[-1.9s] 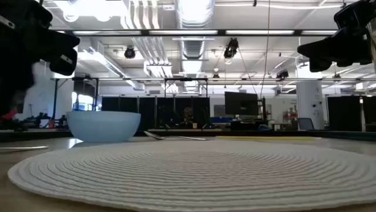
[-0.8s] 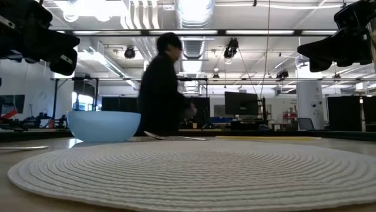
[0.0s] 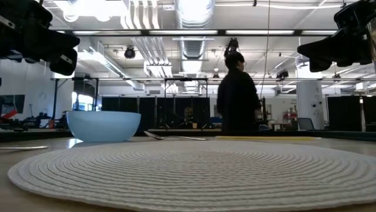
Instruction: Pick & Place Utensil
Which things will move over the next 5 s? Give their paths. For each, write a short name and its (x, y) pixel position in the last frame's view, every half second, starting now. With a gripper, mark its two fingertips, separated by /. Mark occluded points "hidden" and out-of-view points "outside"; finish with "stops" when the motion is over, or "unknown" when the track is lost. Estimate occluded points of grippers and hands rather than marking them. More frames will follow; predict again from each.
robot's left gripper: (77, 45)/(77, 45) (77, 45)/(77, 45) (77, 45)/(77, 45) (77, 45)/(77, 45) (77, 45)/(77, 45) (77, 45)/(77, 45) (76, 44)/(74, 43) (92, 39)/(84, 29) (96, 29)/(98, 23) (97, 30)/(103, 27) (100, 66)/(108, 63)

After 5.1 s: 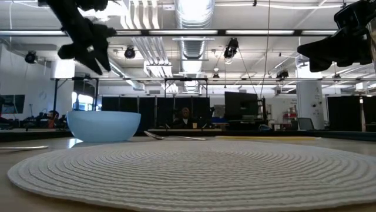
light blue bowl: (103, 126) (103, 126) (103, 126) (103, 126) (103, 126) (103, 126) (103, 126) (105, 120) (107, 109) (110, 98) (129, 75)
robot's left gripper: (99, 73)/(107, 71) (102, 80)/(110, 78) (98, 95)/(105, 94) (95, 100)/(99, 98) (93, 103)/(98, 101) (91, 111)/(95, 110) (89, 118)/(93, 117) (91, 117)/(92, 117) (92, 116)/(92, 116) (99, 91)/(99, 91) (123, 64)/(123, 64)

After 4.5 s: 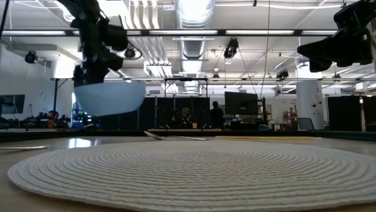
light blue bowl: (110, 98) (129, 75) (148, 51) (164, 34) (172, 49) (191, 81) (196, 104) (191, 114) (190, 120) stops
robot's left gripper: (99, 91)/(99, 91) (123, 64)/(123, 64) (135, 50)/(135, 50) (143, 51)/(143, 51) (143, 67)/(143, 67) (158, 87)/(158, 87) (160, 98)/(160, 98) (158, 103)/(158, 103) (155, 109)/(155, 109) (155, 109)/(158, 108) (158, 99)/(166, 94)

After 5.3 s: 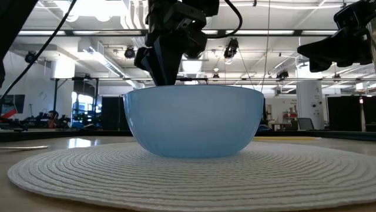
robot's left gripper: (161, 89)/(167, 84) (174, 42)/(178, 35) (163, 26)/(166, 19) (164, 22)/(164, 12) (159, 28)/(157, 19) stops
robot's right gripper: (298, 50)/(298, 50) (298, 50)/(298, 50) (298, 49)/(298, 49) (298, 35)/(298, 35) outside outside outside outside outside outside outside

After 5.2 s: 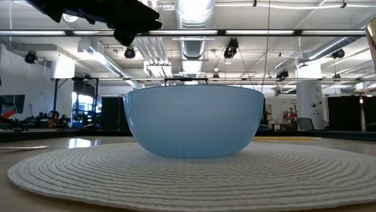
gold paper cup: (372, 44) (372, 44) (372, 44) (372, 44) (370, 44) (358, 41) (345, 38) (310, 25) (275, 12) (249, 18) (236, 44)
robot's left gripper: (160, 25)/(158, 17) (159, 27)/(157, 20) (159, 28)/(157, 21) (159, 28)/(157, 21) (159, 28)/(157, 21) (159, 28)/(157, 21) (159, 28)/(157, 21) (158, 29)/(157, 22) (154, 42)/(154, 36) (148, 45)/(147, 39) (137, 58)/(137, 53)
robot's right gripper: outside outside outside outside outside outside outside outside outside outside (239, 32)/(238, 32)

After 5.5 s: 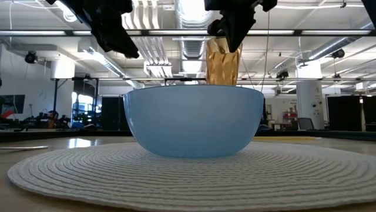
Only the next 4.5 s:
gold paper cup: (223, 71) (227, 88) (227, 98) (229, 104) stops
robot's left gripper: (136, 55)/(136, 51) (139, 55)/(140, 53) (140, 52)/(141, 50) (141, 49)/(142, 47) (141, 50)/(142, 47) (141, 50)/(142, 47) (141, 50)/(142, 48) (151, 34)/(156, 30) (172, 30)/(182, 23) (191, 48)/(202, 39)
robot's right gripper: (233, 51)/(232, 52) (236, 68)/(235, 68) (235, 80)/(235, 80) (238, 88)/(238, 88) (239, 89)/(238, 89) (240, 88)/(235, 89) (237, 70)/(229, 73) (231, 35)/(225, 38) outside/(236, 2) (248, 0)/(247, 4)

